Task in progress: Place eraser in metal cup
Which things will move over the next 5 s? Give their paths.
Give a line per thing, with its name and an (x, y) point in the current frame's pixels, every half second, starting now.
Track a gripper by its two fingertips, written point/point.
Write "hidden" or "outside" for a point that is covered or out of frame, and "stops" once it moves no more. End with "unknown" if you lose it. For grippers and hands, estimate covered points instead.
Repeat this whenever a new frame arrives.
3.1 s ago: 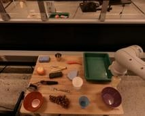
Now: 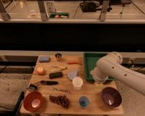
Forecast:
robot gripper: (98, 89)/(98, 83) (92, 87)/(92, 81) (86, 85)/(86, 79) (79, 84)/(80, 77) (74, 82)/(75, 75) (73, 82)/(73, 75) (72, 81)/(72, 74) (70, 81)/(71, 73) (69, 80)/(70, 73) stops

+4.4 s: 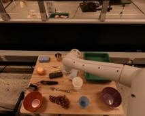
robot gripper: (68, 80)/(69, 72) (69, 81)/(70, 72) (67, 82)/(69, 71) (66, 81)/(68, 71) (65, 80)/(66, 70) (63, 79)/(65, 69) (64, 80)/(65, 70) (65, 81)/(66, 71) (65, 81)/(66, 71) (63, 82)/(62, 71) (62, 81)/(61, 71)

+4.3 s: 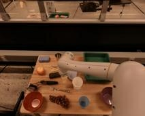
robot gripper: (64, 81)/(64, 71) (62, 82)/(60, 71) (62, 81)/(61, 71) (62, 81)/(61, 71) (62, 81)/(62, 71) (63, 82)/(62, 72) (63, 82)/(63, 72) (61, 83)/(62, 72) stops

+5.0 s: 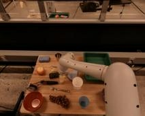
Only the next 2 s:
black eraser: (56, 75) (55, 76) (55, 76) (57, 75) (59, 73)
robot gripper: (61, 83)/(62, 72) (61, 82)/(62, 73) (61, 81)/(62, 74) (63, 78)/(64, 72) (65, 76)/(65, 70)

